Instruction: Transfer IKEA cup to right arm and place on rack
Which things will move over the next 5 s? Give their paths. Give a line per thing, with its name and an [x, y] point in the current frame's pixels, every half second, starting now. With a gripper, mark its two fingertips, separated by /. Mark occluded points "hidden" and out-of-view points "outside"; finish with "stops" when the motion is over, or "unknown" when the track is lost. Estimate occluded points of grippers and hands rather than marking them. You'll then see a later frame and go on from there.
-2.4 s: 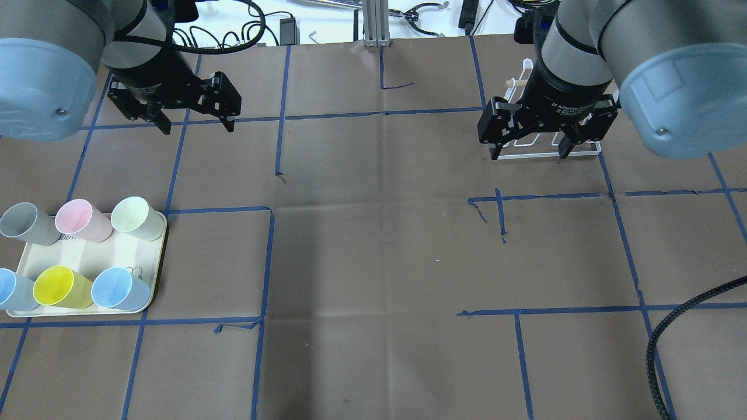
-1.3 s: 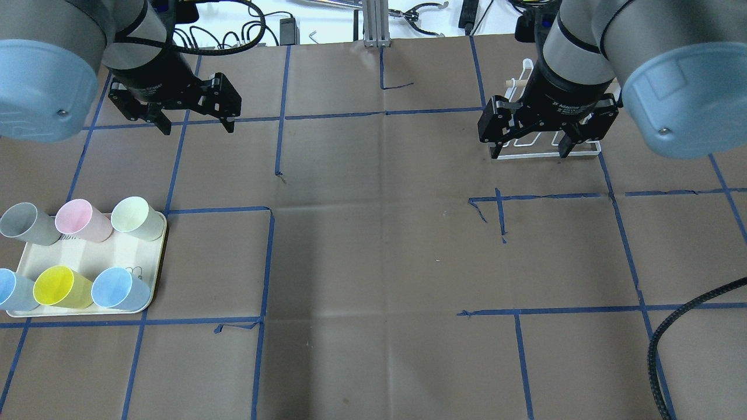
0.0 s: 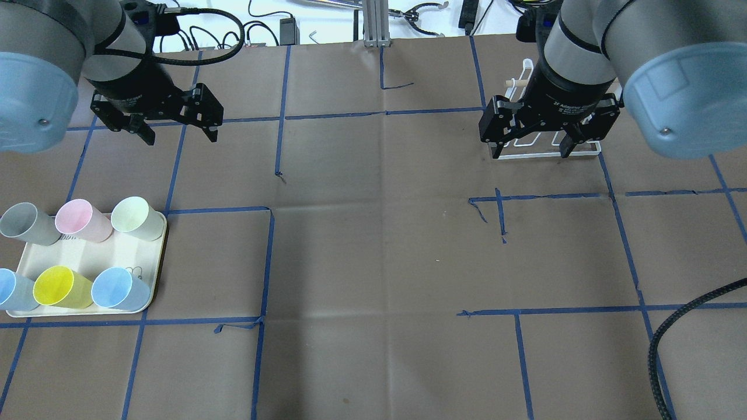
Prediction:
pale white cup: [138, 219] [138, 219] [138, 219] [138, 219] [138, 219] [138, 219] [138, 219] [135, 223] [120, 204] [97, 168] [79, 131]
robot's left gripper: [154, 140]/[211, 137] [95, 155]/[151, 153] [53, 177]/[105, 174] [86, 192]/[133, 188] [113, 207]/[156, 203] [123, 212]/[165, 210] [130, 218]/[165, 216] [144, 224]/[155, 223] [132, 210]/[134, 210] [74, 167]/[76, 167] [94, 121]/[96, 121]
robot's right gripper: [497, 154]/[559, 153] [497, 154]/[559, 153] [497, 154]/[559, 153] [496, 154]/[558, 154] [495, 154]/[557, 154] [495, 154]/[557, 154] [496, 155]/[558, 155] [496, 154]/[558, 154] [495, 153]/[557, 153] [478, 119]/[536, 122] [448, 82]/[499, 100]

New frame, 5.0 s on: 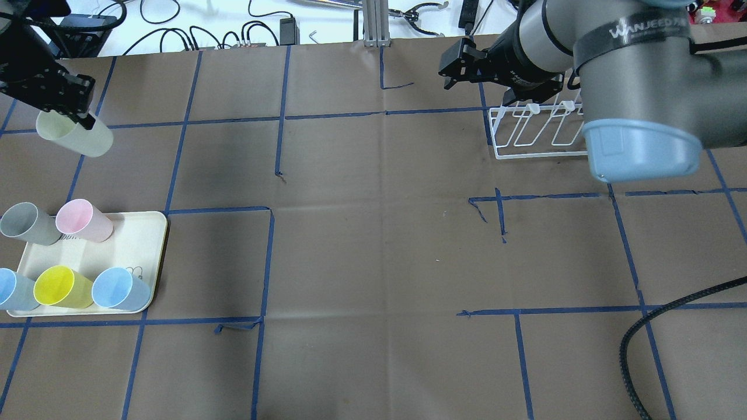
pale white cup: [75, 133] [180, 75] [264, 44] [325, 43] [350, 72] [374, 95] [385, 103] stops
robot's left gripper: [91, 123]/[92, 123] [190, 69]/[191, 69] [273, 39]/[274, 39] [328, 50]/[328, 50] [349, 90]/[349, 91] [376, 118]/[376, 119] stops
robot's right gripper: [448, 83]/[500, 100] [430, 60]/[471, 95] [428, 45]/[449, 96] [437, 60]/[447, 112] [440, 67]/[446, 120] [426, 80]/[427, 134] [417, 79]/[417, 134] [411, 75]/[411, 130] [399, 70]/[401, 125] [397, 69]/[399, 122] [394, 75]/[396, 114]

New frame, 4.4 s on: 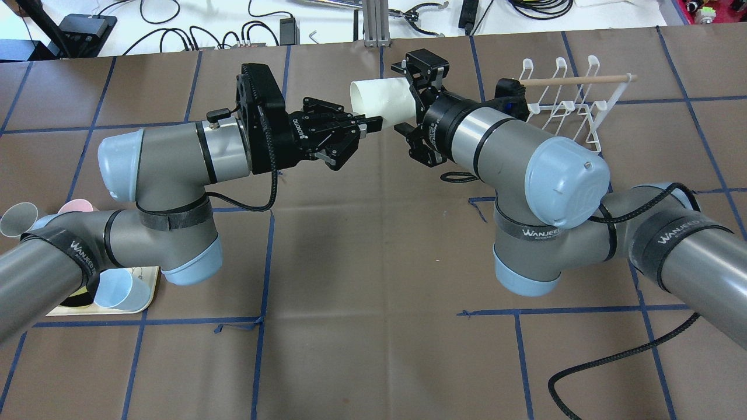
pale white cup: [384, 102] [383, 101] [382, 99] [382, 94] [417, 74] [461, 54] [523, 46] [548, 36] [545, 37] [533, 48] [526, 63]
robot's left gripper: [381, 120]/[381, 121] [381, 120]/[381, 121] [377, 112]/[384, 123] [358, 98]/[382, 134] [291, 73]/[319, 102] [235, 65]/[272, 80] [211, 91]/[257, 98] [181, 120]/[235, 120] [170, 132]/[227, 128] [143, 148]/[203, 141] [76, 190]/[135, 183]
robot's right gripper: [398, 68]/[399, 123] [394, 74]/[396, 115] [393, 74]/[395, 112] [392, 66]/[395, 105] [414, 40]/[421, 77] [464, 21]/[480, 50] [527, 13]/[554, 28] outside/[580, 1] [539, 4]/[571, 4] [522, 17]/[553, 17] [517, 33]/[547, 33]

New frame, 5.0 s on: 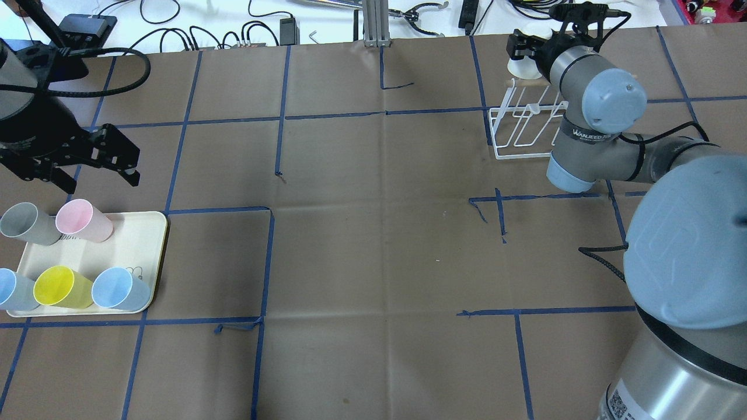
pale white cup: [526, 62] [522, 83] [524, 82] [524, 82] [524, 82] [524, 82] [524, 82] [524, 82] [524, 82] hidden hidden
light blue cup: [121, 289] [121, 289] [121, 289] [121, 289] [121, 289] [121, 289] [121, 290] [108, 282] [81, 262] [102, 208] [139, 144]
robot's left gripper: [78, 188]/[137, 181] [57, 233]/[113, 227] [69, 260]/[121, 257] [89, 272]/[137, 271] [107, 277]/[150, 277] [113, 283]/[155, 282] [115, 284]/[153, 281] [130, 281]/[133, 281] [102, 261]/[103, 261] [49, 204]/[50, 203] [83, 130]/[84, 130]
robot's right gripper: [517, 33]/[547, 32] [513, 36]/[555, 36] [517, 20]/[561, 20] [519, 23]/[564, 26] [510, 44]/[556, 49] [497, 76]/[548, 80] [520, 109]/[579, 113] [515, 130]/[578, 132] [505, 132]/[568, 134] [505, 131]/[567, 132] [493, 120]/[553, 136]

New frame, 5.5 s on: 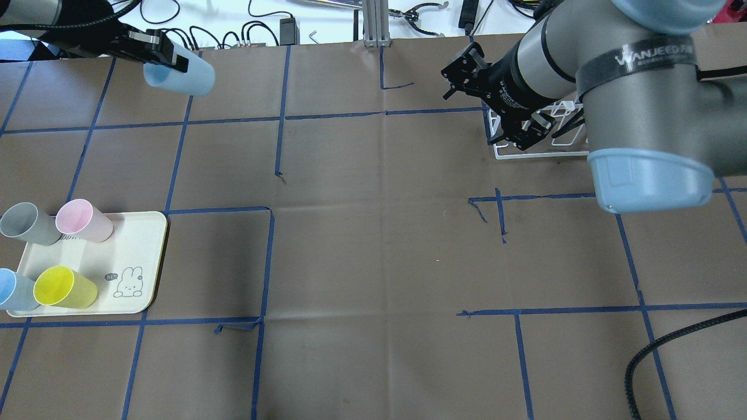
light blue cup: [180, 72] [255, 35] [308, 45] [337, 72] [344, 83] [348, 91] [353, 99] stops
robot's left gripper: [182, 67]/[183, 67] [254, 30]/[254, 30] [306, 49]/[306, 50] [337, 84]/[337, 85] [349, 113]/[349, 114] [352, 124]/[353, 125] [351, 114]/[352, 115] stops
robot's right gripper: [451, 97]/[493, 138] [435, 74]/[456, 128] [429, 65]/[433, 126] [420, 47]/[416, 112] [404, 60]/[398, 123] [394, 72]/[389, 132] [379, 86]/[377, 144] [372, 78]/[370, 136] [367, 73]/[365, 131] [364, 70]/[363, 128] [359, 75]/[358, 121]

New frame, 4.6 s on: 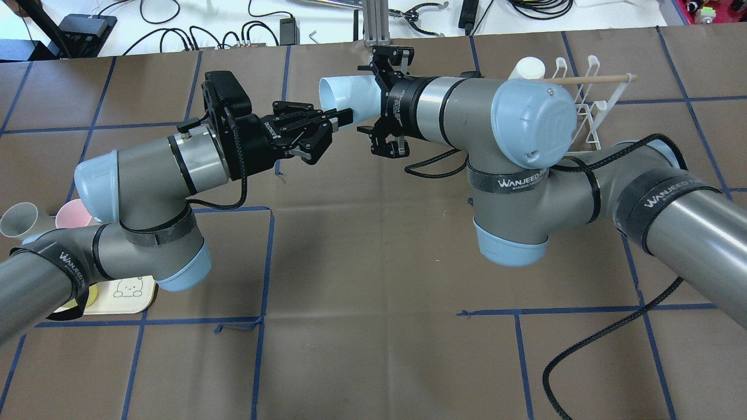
light blue cup: [353, 99] [349, 99] [345, 101] [342, 102] [345, 100] [363, 90] [424, 59] [488, 42] [559, 25] [598, 10] [608, 16]
robot's left gripper: [351, 112]/[352, 113] [351, 112]/[352, 113] [348, 108]/[353, 112] [337, 100]/[357, 121] [321, 91]/[349, 119] [264, 68]/[295, 91] [221, 46]/[255, 58] [203, 33]/[244, 35] [205, 58]/[254, 60] [187, 113]/[242, 116] [177, 130]/[233, 132]
robot's right gripper: [364, 70]/[363, 127] [358, 76]/[358, 120] [350, 79]/[350, 122] [349, 80]/[349, 122] [350, 79]/[350, 121] [369, 68]/[367, 110] [431, 32]/[429, 75] [490, 15]/[504, 50] [560, 1]/[589, 18] outside outside

